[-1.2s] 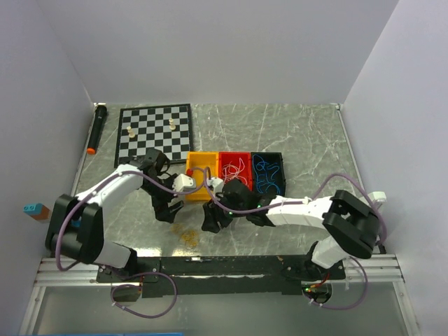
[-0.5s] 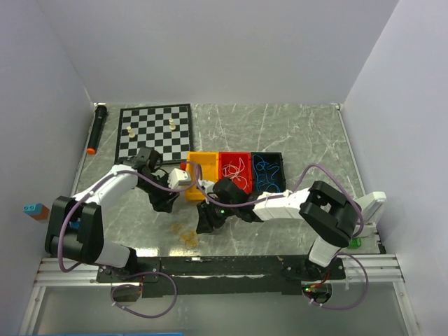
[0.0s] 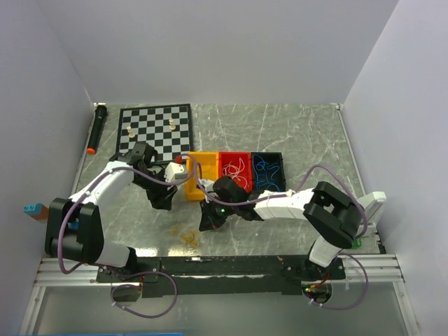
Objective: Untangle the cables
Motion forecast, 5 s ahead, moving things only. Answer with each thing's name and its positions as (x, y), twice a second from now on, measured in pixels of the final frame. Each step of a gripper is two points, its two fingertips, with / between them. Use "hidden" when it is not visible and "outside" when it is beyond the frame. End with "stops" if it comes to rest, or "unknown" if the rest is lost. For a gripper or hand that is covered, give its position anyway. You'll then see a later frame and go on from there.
thin yellow cable: (183, 235) (192, 234) (199, 230) (207, 228) (205, 225) (193, 213) (181, 201) (162, 197) (162, 190) (167, 183) (168, 176)
thin yellow cable: (190, 239) (195, 241) (201, 236) (208, 230) (215, 224) (232, 206) (250, 187) (314, 160) (293, 167) (243, 155) (213, 157)
robot's left gripper: (168, 197)/(171, 209) (186, 202)/(186, 219) (189, 197)/(191, 212) (205, 210)/(203, 226) (207, 217)/(205, 229) (204, 221)/(204, 221) (176, 197)/(176, 197) (153, 196)/(153, 196) (157, 186)/(157, 186) (162, 176)/(162, 176) (162, 173)/(162, 173)
robot's right gripper: (200, 229)/(200, 229) (211, 219)/(211, 219) (229, 211)/(229, 211) (240, 205)/(240, 205) (245, 203)/(245, 203) (250, 197)/(250, 197) (269, 181)/(269, 181) (342, 157)/(342, 157) (309, 146)/(309, 146) (246, 136)/(246, 136) (222, 137)/(222, 137)

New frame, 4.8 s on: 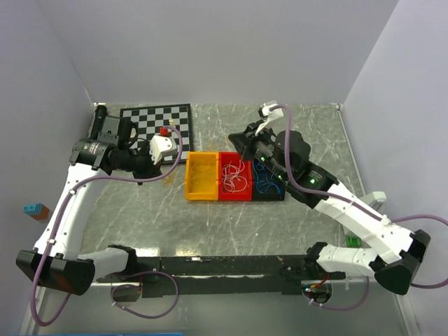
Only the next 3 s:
thin yellow cable: (169, 180) (168, 173) (169, 170) (171, 167) (180, 162) (195, 167) (200, 169)
thin yellow cable: (223, 147) (206, 164) (203, 169) (202, 172) stops
robot's left gripper: (162, 176)/(162, 176) (161, 171)/(161, 171) (161, 169)/(161, 169) (163, 167)/(163, 167) (173, 164)/(173, 164) (196, 163)/(199, 166) (185, 135)/(201, 148)
robot's right gripper: (230, 135)/(230, 135) (215, 141)/(215, 141) (209, 148)/(209, 148) (201, 172)/(201, 172) (200, 168)/(212, 166) (235, 162)/(249, 160) (247, 162)/(267, 161)

